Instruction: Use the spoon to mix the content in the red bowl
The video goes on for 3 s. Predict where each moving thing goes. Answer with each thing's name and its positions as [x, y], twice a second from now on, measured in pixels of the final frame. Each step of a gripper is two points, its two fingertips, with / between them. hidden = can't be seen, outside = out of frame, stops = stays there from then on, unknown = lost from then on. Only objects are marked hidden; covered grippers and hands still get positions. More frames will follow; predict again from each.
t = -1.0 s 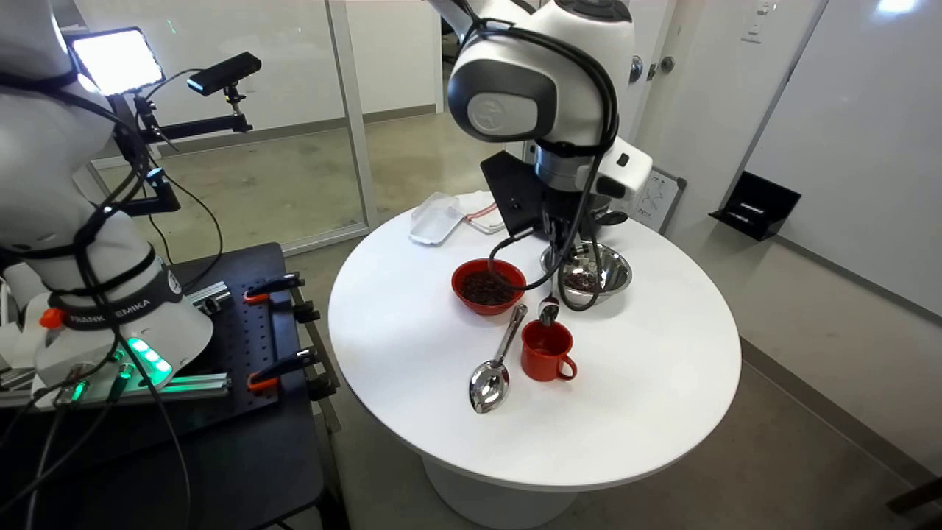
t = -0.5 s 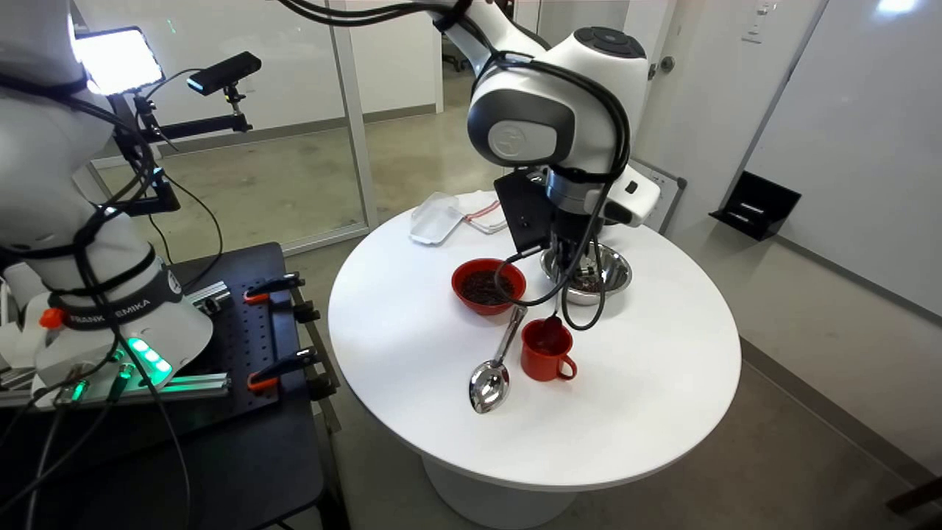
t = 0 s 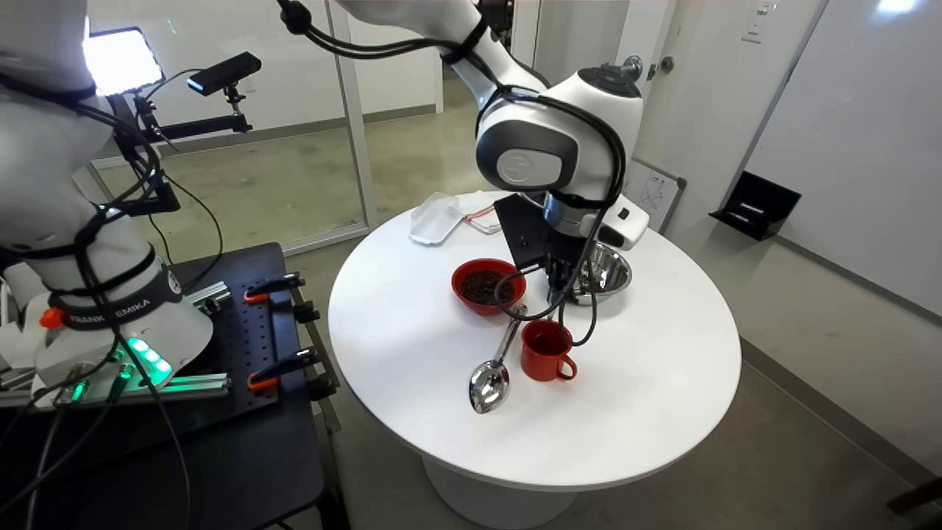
small metal spoon: [561, 321] [549, 317] [538, 313] [529, 312] stops
gripper: [554, 305]/[554, 304] [554, 310]/[553, 308] [548, 307]/[547, 306] [527, 291]/[526, 291] [524, 296]/[523, 296] [531, 303]/[511, 297] [529, 247]/[495, 232]

